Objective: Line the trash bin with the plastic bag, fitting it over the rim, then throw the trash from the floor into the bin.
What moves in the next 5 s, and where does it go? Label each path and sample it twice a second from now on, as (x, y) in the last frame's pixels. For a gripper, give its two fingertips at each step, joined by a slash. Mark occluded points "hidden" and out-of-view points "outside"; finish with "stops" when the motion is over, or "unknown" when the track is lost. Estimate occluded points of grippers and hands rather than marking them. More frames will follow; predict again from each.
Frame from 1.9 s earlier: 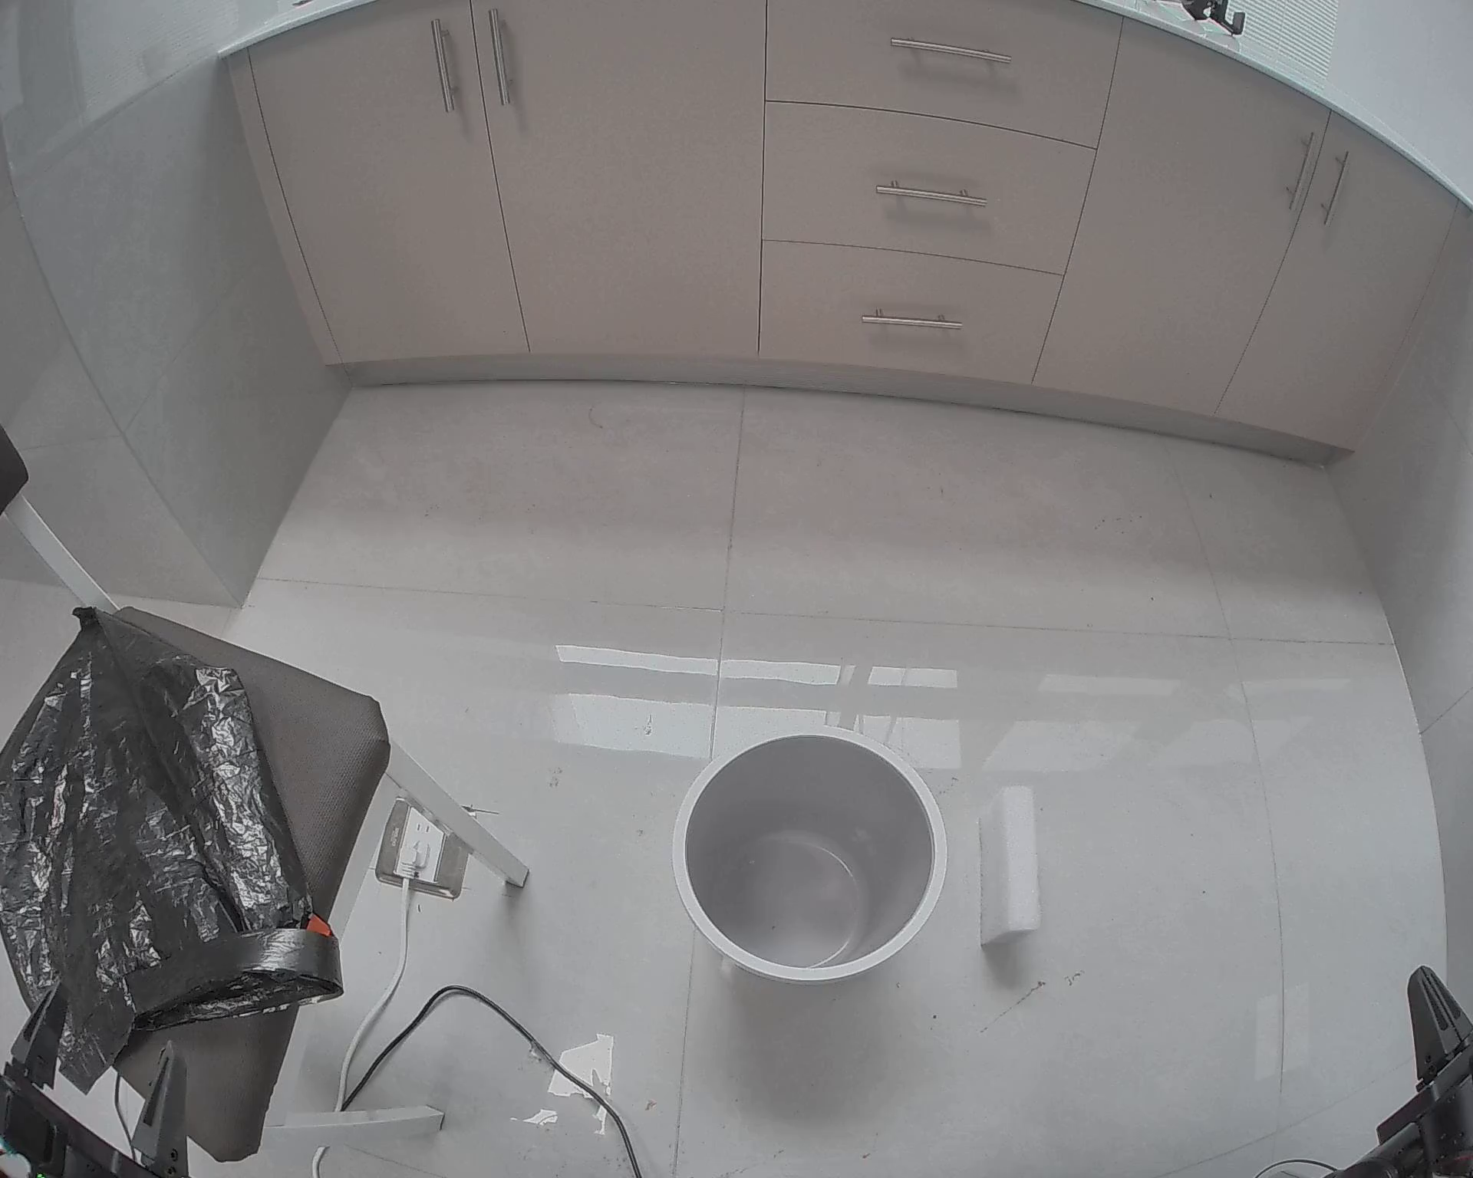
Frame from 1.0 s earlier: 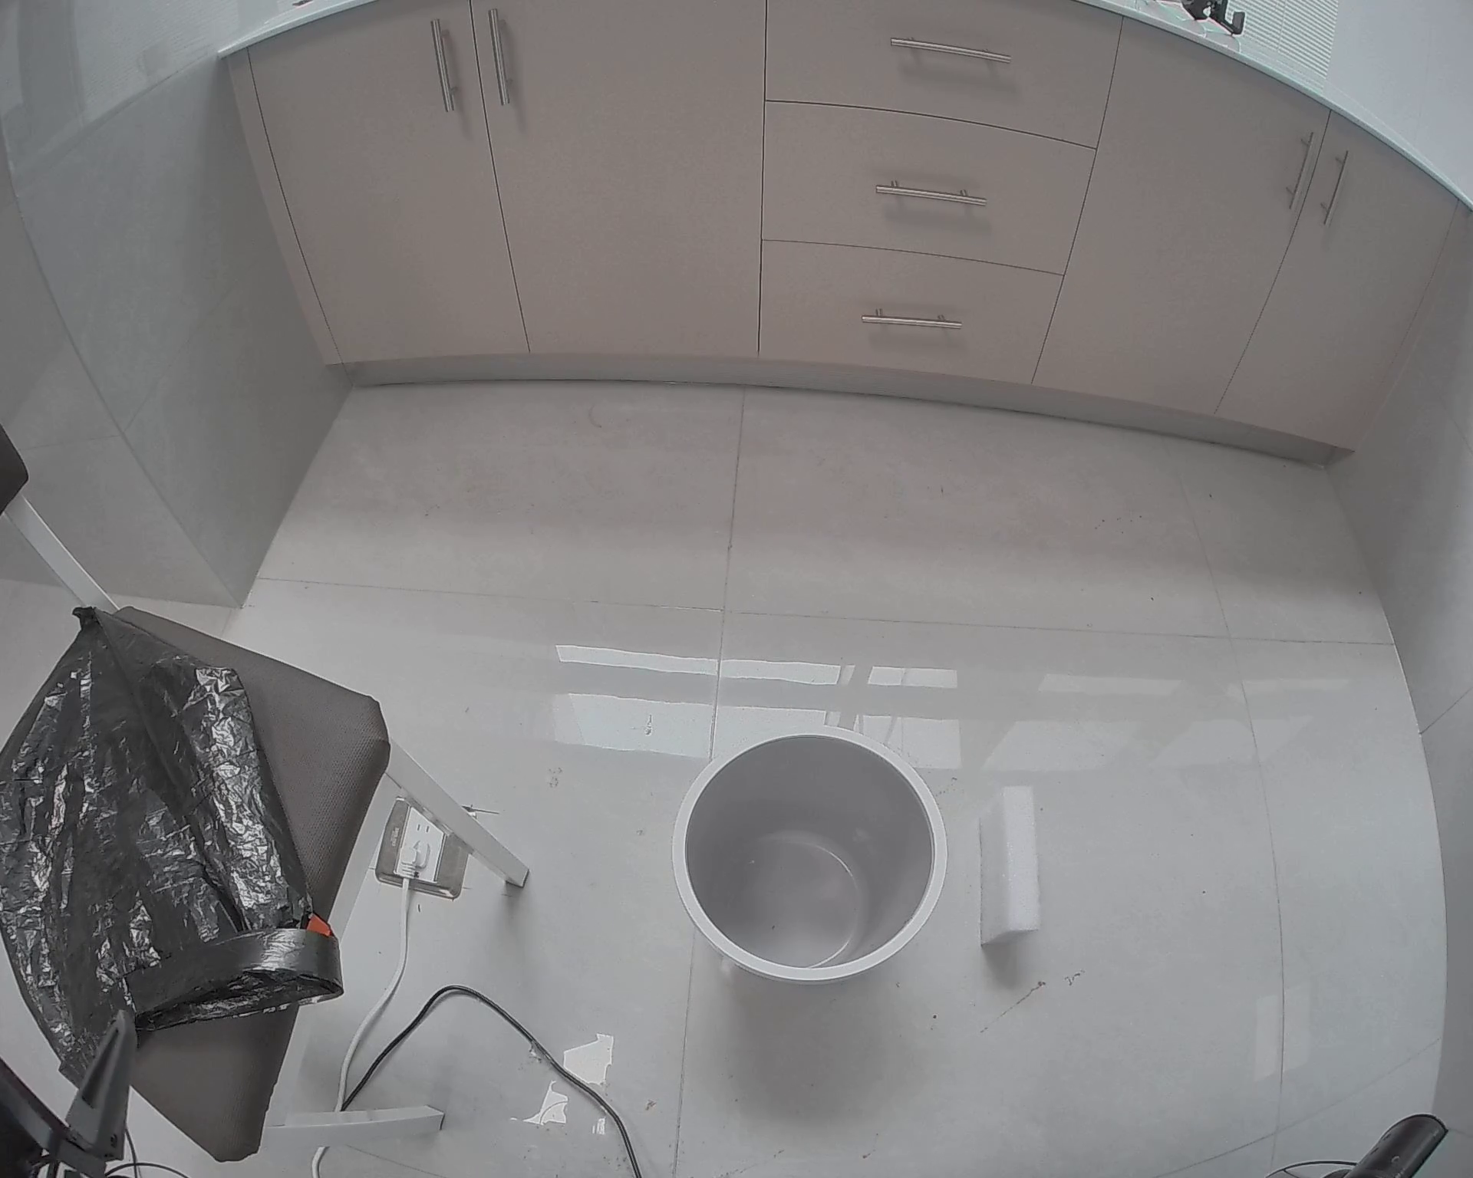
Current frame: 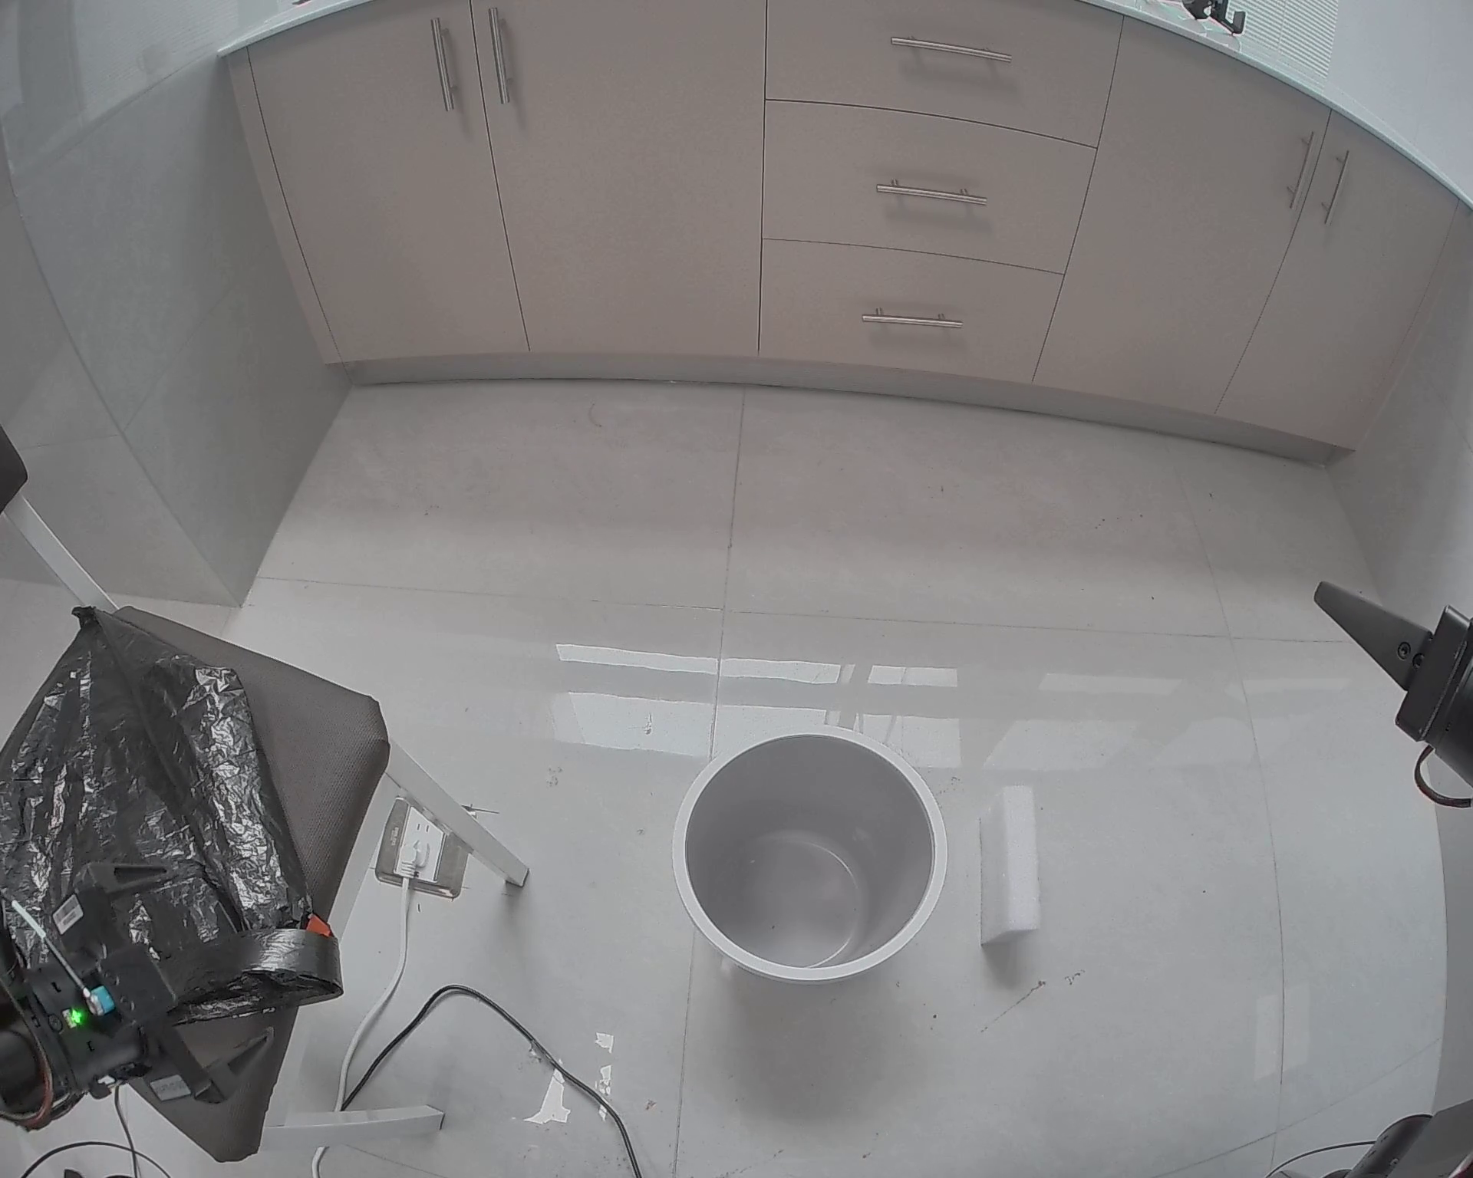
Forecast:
black plastic trash bag: (152, 842) (152, 842) (152, 842) (152, 842) (149, 842) (164, 834) (225, 790) (371, 690) (517, 589) (631, 527) (676, 526)
robot's left gripper: (174, 882)/(263, 1031) (219, 872)/(293, 1015) (235, 829)/(302, 972) (240, 834)/(305, 975) (276, 905)/(278, 911) (298, 830)/(302, 835) (306, 640)/(310, 639) (398, 307)/(398, 298) (531, 222)/(531, 212) (623, 196)/(624, 187) (688, 206)/(690, 197)
robot's right gripper: (1324, 592)/(1326, 593) (1312, 603)/(1314, 604) (1311, 603)/(1314, 604) (1313, 603)/(1316, 604) (1310, 609)/(1313, 610) (1298, 628)/(1301, 629) (1283, 637)/(1286, 638) (1212, 666)/(1216, 667) (1013, 685)/(1049, 674) (819, 846)/(951, 773) (731, 817)/(878, 757)

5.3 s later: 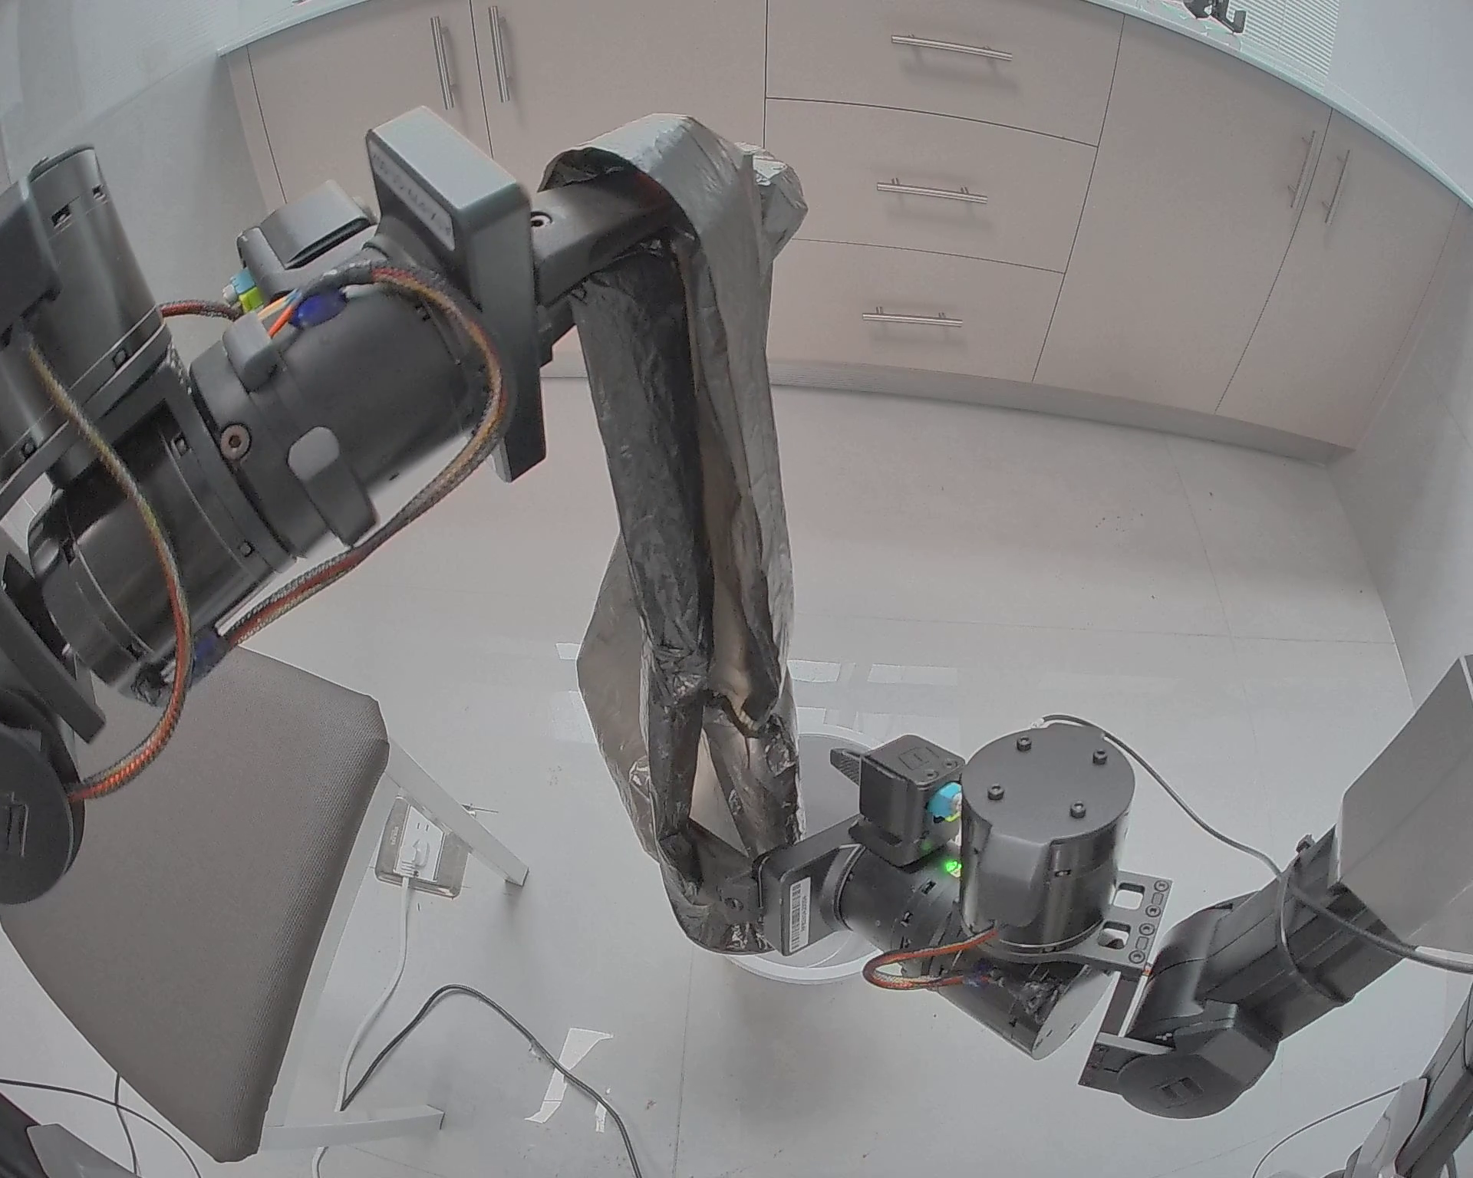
black plastic trash bag: (686, 529) (674, 522) (681, 535) (714, 597) (785, 707) (895, 816) (927, 845) (869, 807) (828, 783) (812, 781) (800, 784)
robot's left gripper: (701, 207)/(703, 197) (691, 193)/(693, 182) (688, 213)/(690, 202) (669, 271)/(670, 261) (675, 390)/(677, 382) (858, 561)/(862, 556) (886, 645)/(890, 641) (837, 616)/(841, 612) (783, 605)/(786, 601) (761, 630)/(764, 627) (757, 673)/(761, 671)
robot's right gripper: (692, 816)/(839, 757) (690, 844)/(831, 785) (763, 855)/(800, 839) (859, 890)/(865, 886) (960, 1019)/(964, 1015) (1006, 1099)/(1008, 1094) (989, 1017)/(992, 1013) (885, 932)/(888, 930) (852, 843)/(855, 842) (845, 814)/(849, 813) (840, 828)/(844, 828)

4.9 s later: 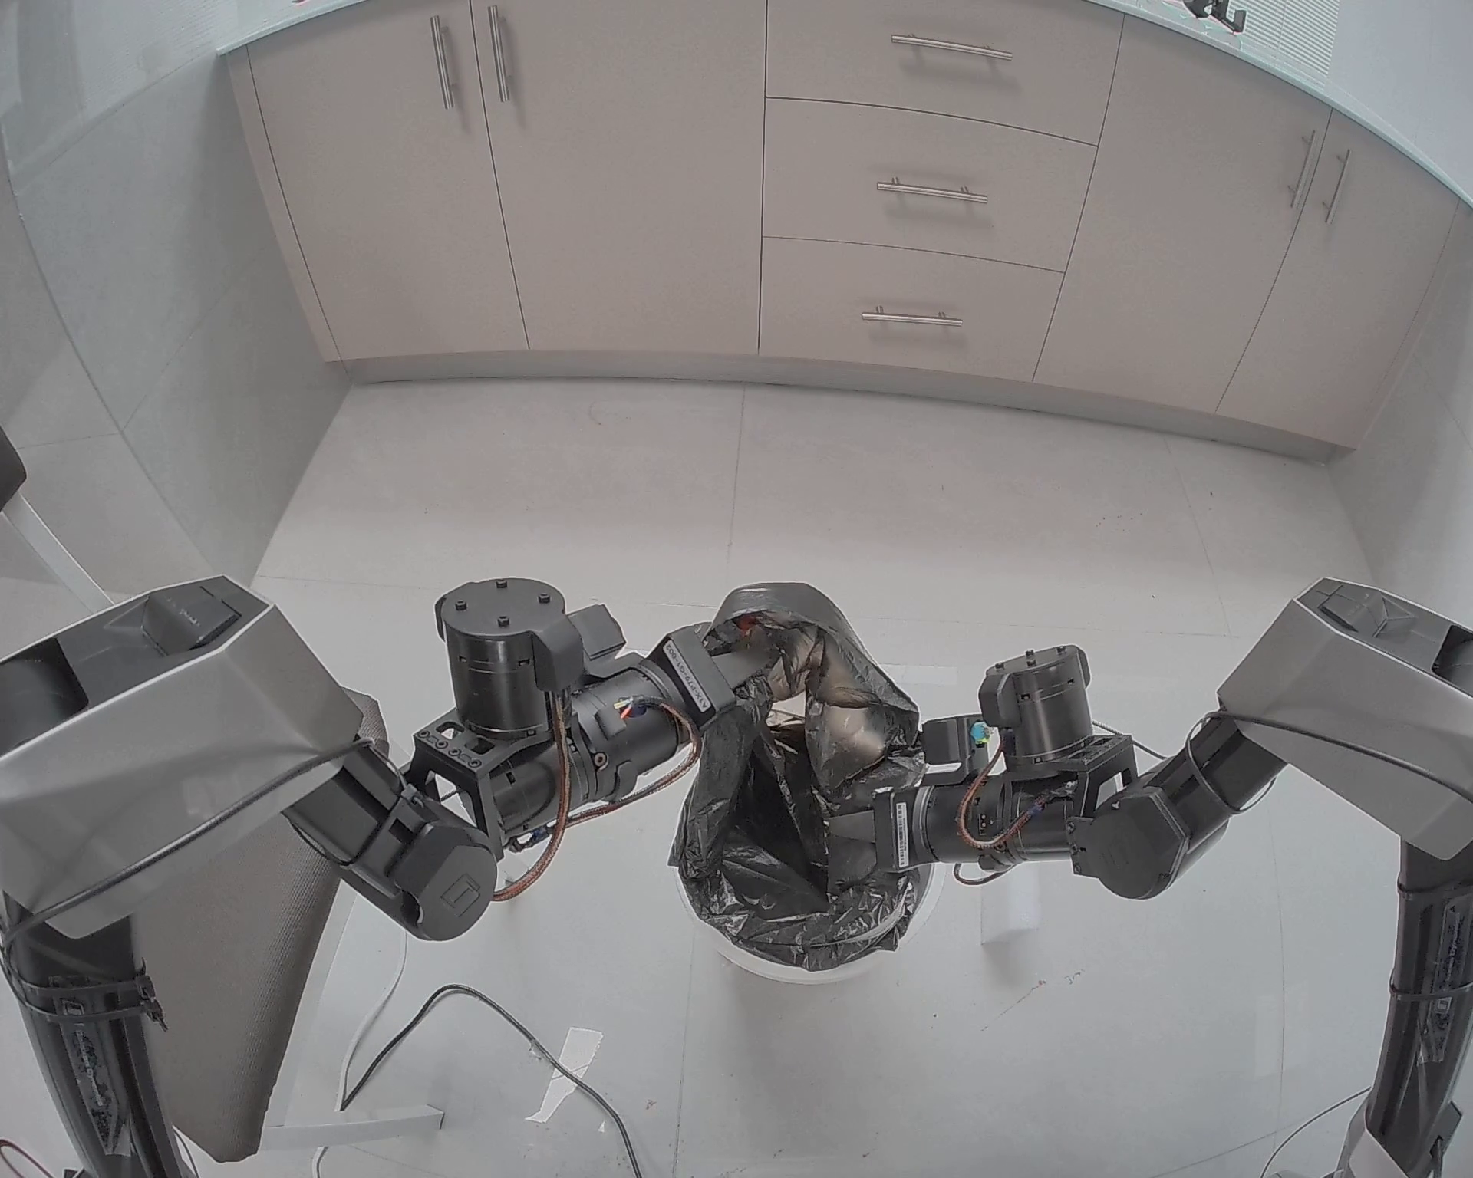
black plastic trash bag: (799, 780) (806, 801) (819, 837) (825, 864) stops
robot's left gripper: (757, 667)/(761, 664) (753, 725)/(756, 722) (767, 786)/(770, 783) (763, 839)/(767, 837) (771, 857)/(775, 855) (766, 842)/(769, 840) (752, 833)/(756, 832) stops
robot's right gripper: (837, 825)/(841, 824) (855, 852)/(859, 851) (891, 916)/(895, 914) (917, 937)/(921, 936) (940, 935)/(944, 934) (937, 914)/(942, 913) (941, 902)/(945, 900) (907, 906)/(980, 884) (908, 838)/(1003, 818) (932, 835)/(1025, 820) (964, 852)/(1054, 837)

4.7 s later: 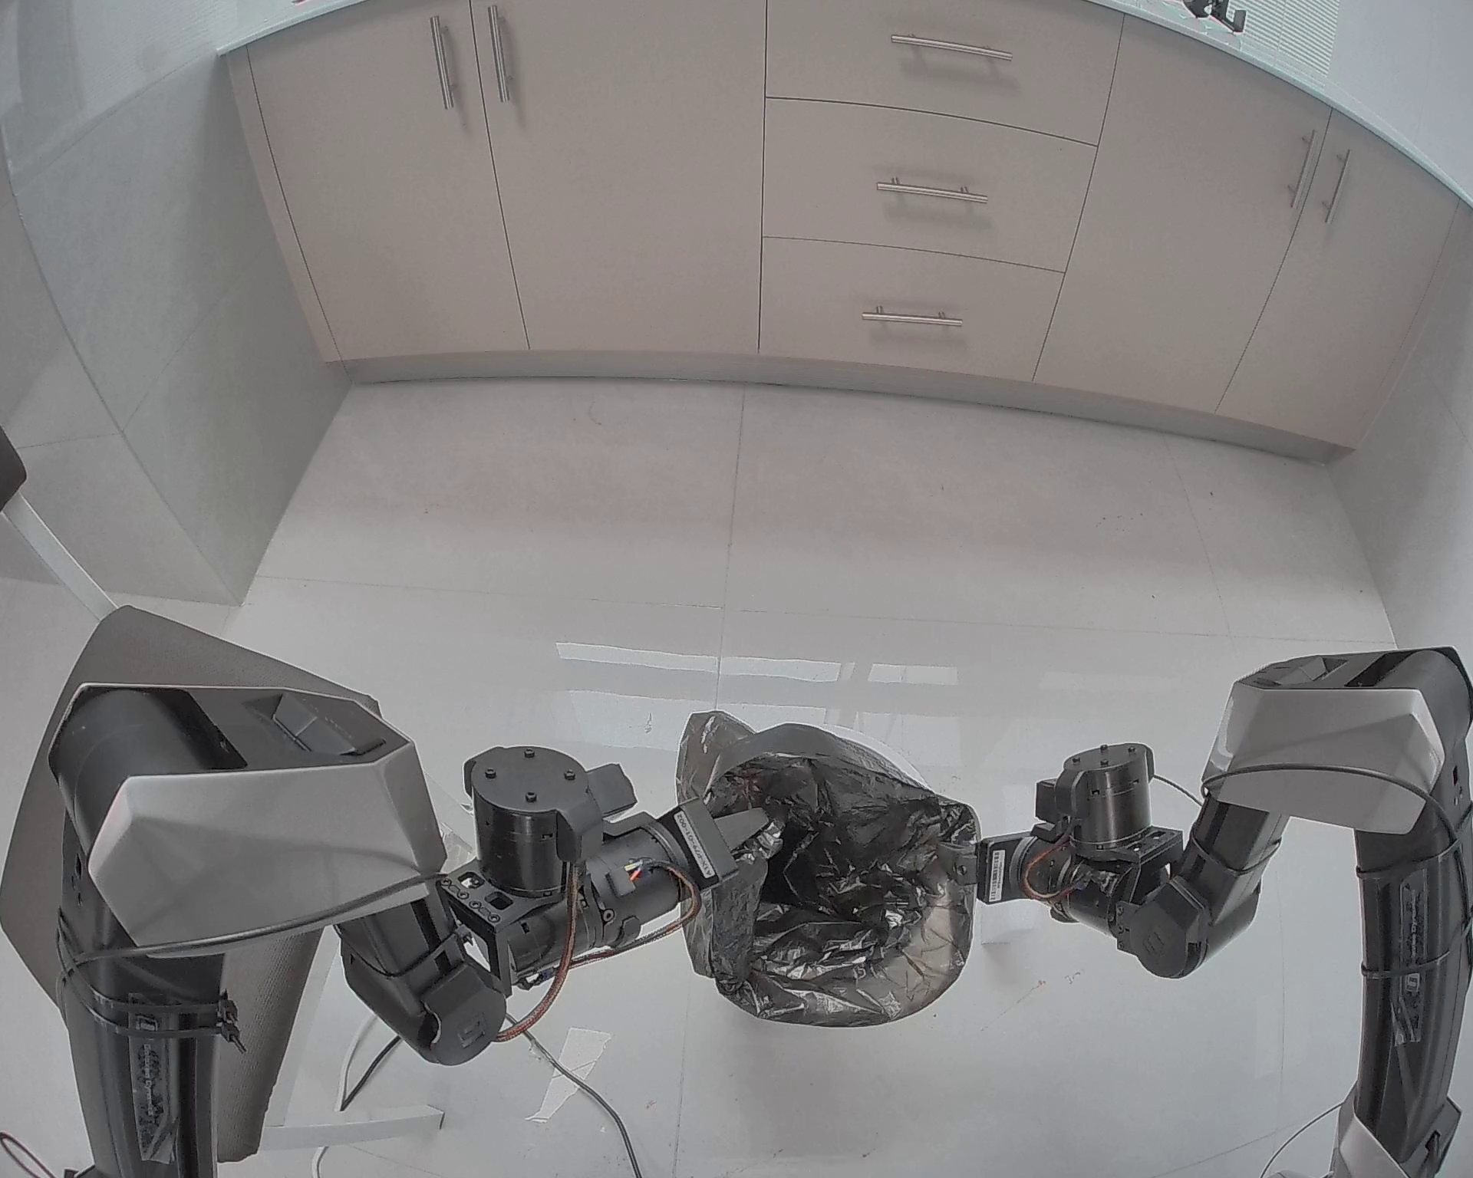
robot's left gripper: (756, 825)/(760, 823) (758, 823)/(762, 821) (753, 810)/(757, 809) (730, 784)/(733, 783) (719, 779)/(722, 777) (702, 772)/(705, 770) (706, 808)/(710, 807) (698, 815)/(702, 814) (691, 816)/(696, 815) (690, 771)/(695, 771) (695, 804)/(699, 804)
robot's right gripper: (947, 847)/(1039, 832) (967, 853)/(1057, 839) (938, 835)/(1034, 815) (888, 795)/(987, 773) (870, 746)/(969, 725) stops

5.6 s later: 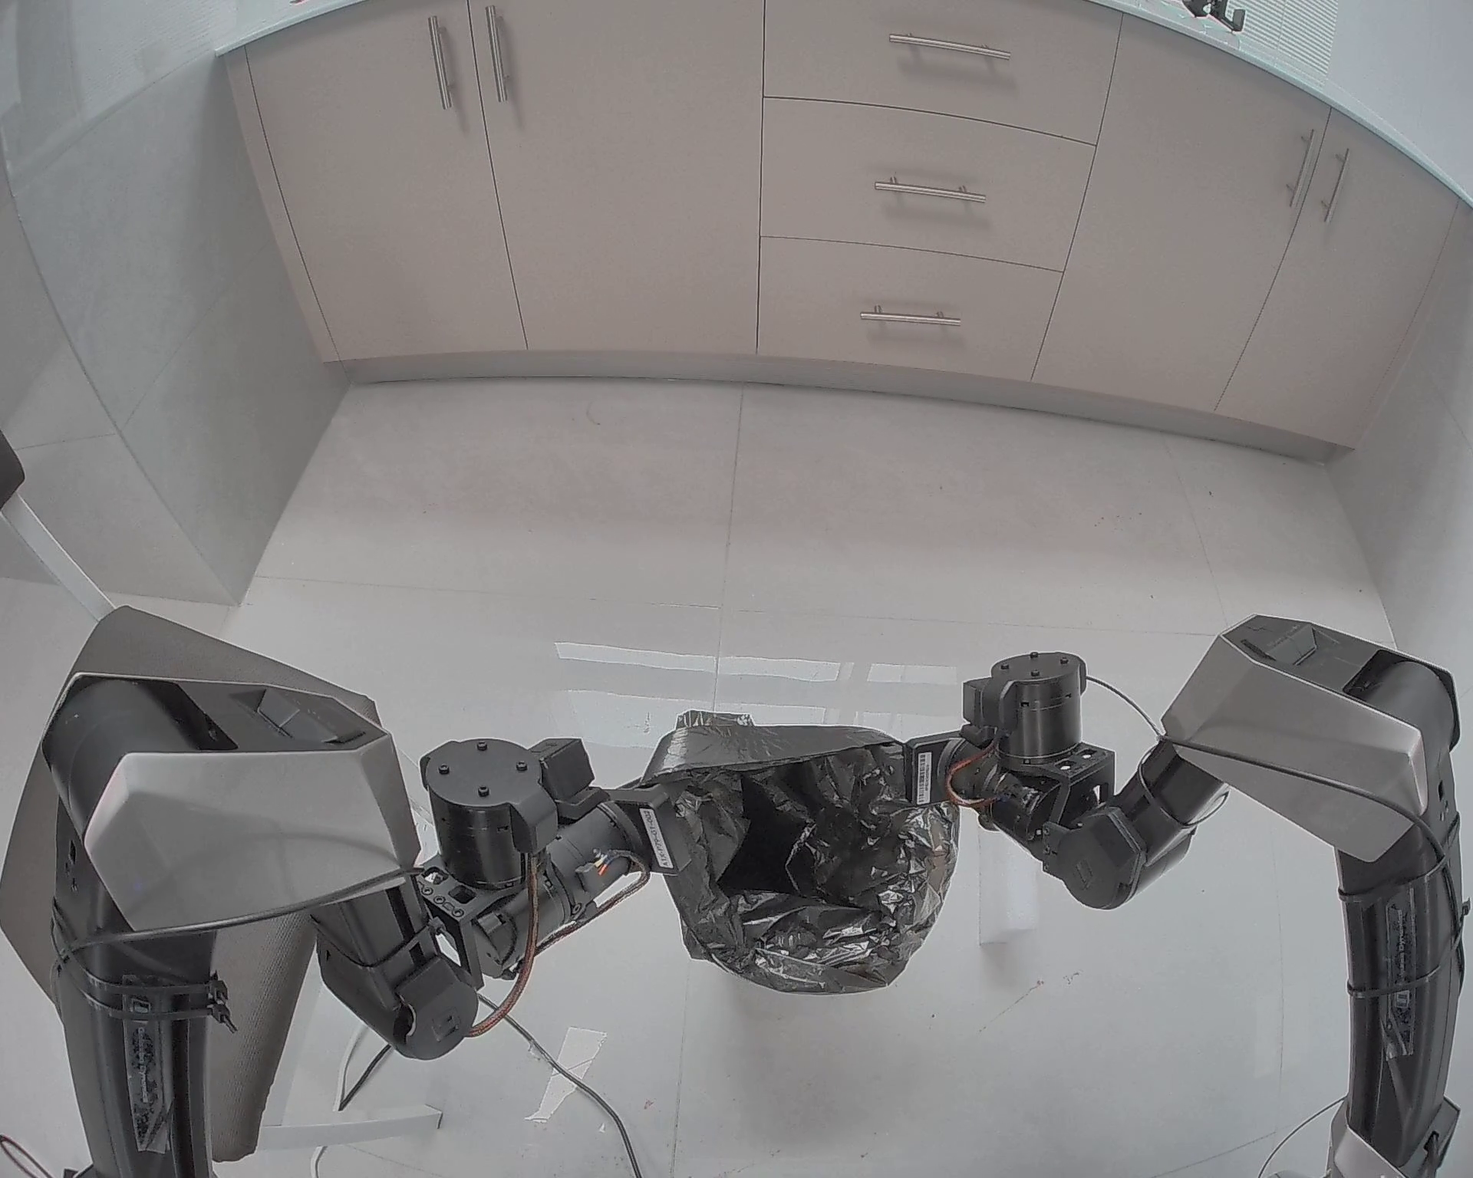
robot's left gripper: (679, 777)/(684, 777) (660, 777)/(697, 777) (623, 766)/(730, 771) (623, 783)/(732, 795) (621, 792)/(730, 805) (586, 785)/(688, 790) (587, 763)/(686, 766) (584, 776)/(681, 782) (577, 796)/(672, 803) (575, 814)/(670, 822) (596, 833)/(698, 847)
robot's right gripper: (882, 740)/(981, 723) (883, 737)/(982, 720) (885, 733)/(984, 717) (883, 731)/(982, 715) (883, 732)/(982, 716) (876, 723)/(975, 707) (872, 704)/(969, 692) (876, 705)/(971, 695) (878, 714)/(971, 704) (881, 712)/(974, 703) (890, 716)/(984, 705)

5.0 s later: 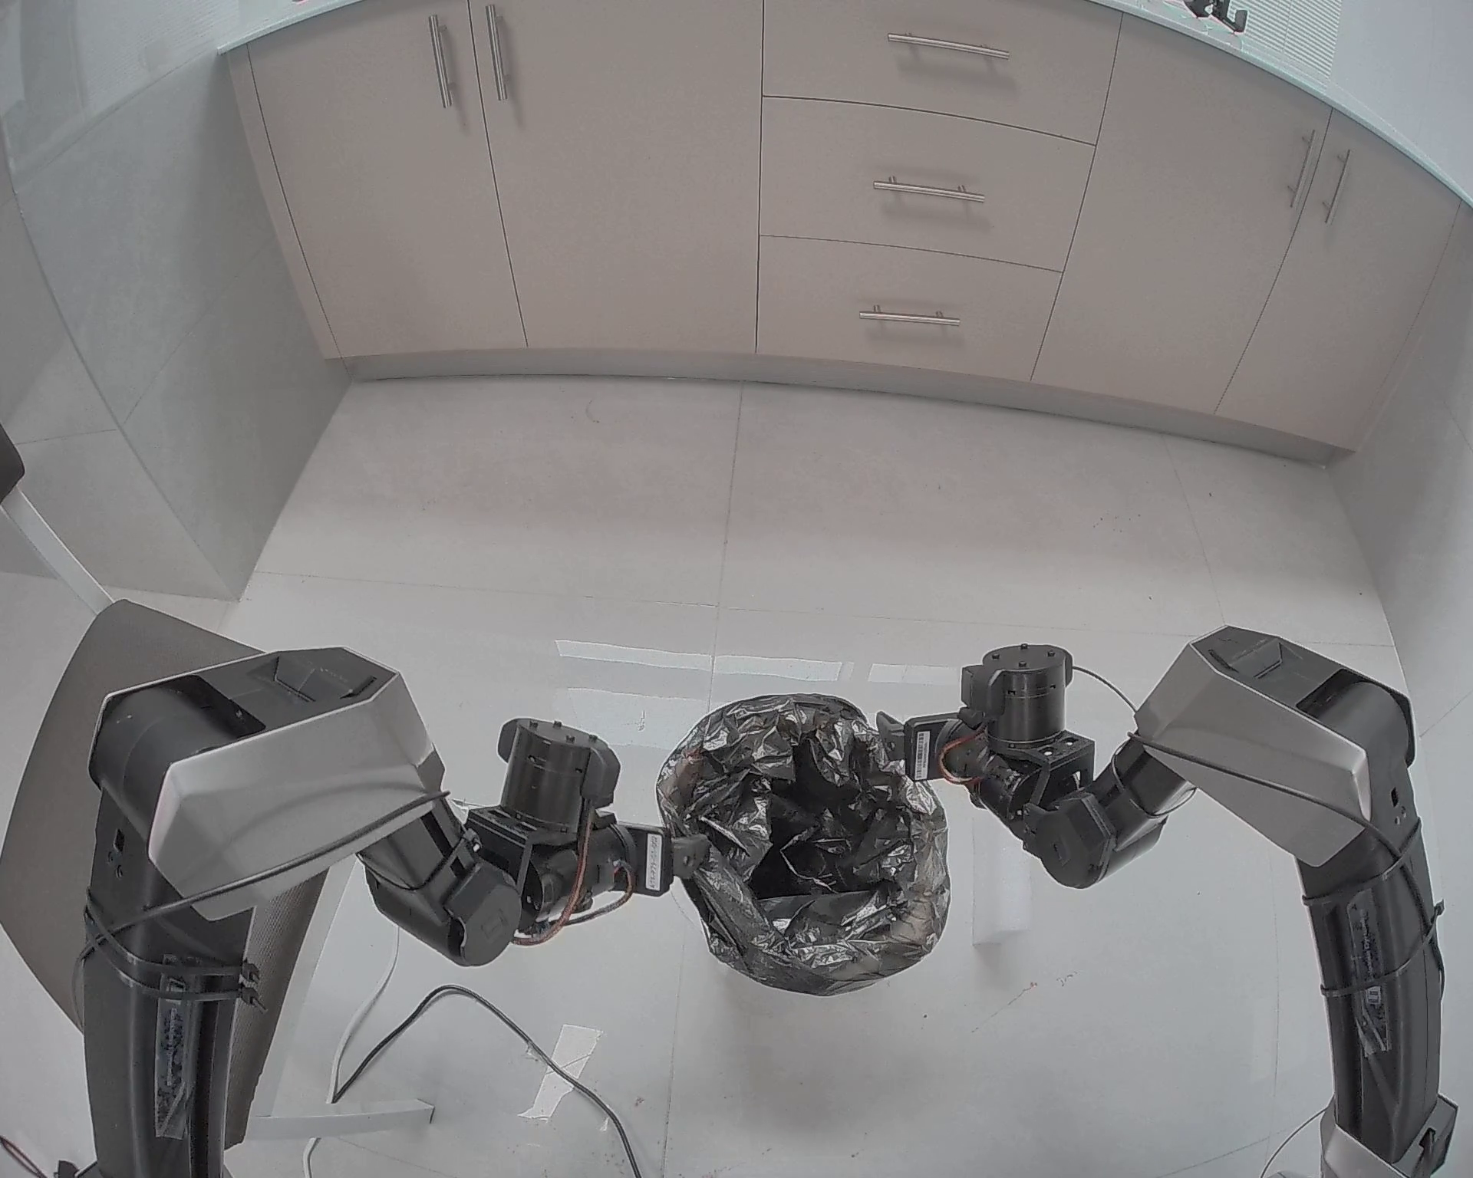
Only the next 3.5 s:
robot's left gripper: (596, 833)/(698, 847) (658, 889)/(770, 914) (650, 865)/(764, 894) (637, 895)/(749, 928) (649, 881)/(760, 913) (625, 875)/(734, 909) (609, 889)/(718, 929) (586, 897)/(694, 938)
robot's right gripper: (890, 716)/(984, 705) (919, 726)/(1020, 713) (939, 709)/(1040, 701) stops

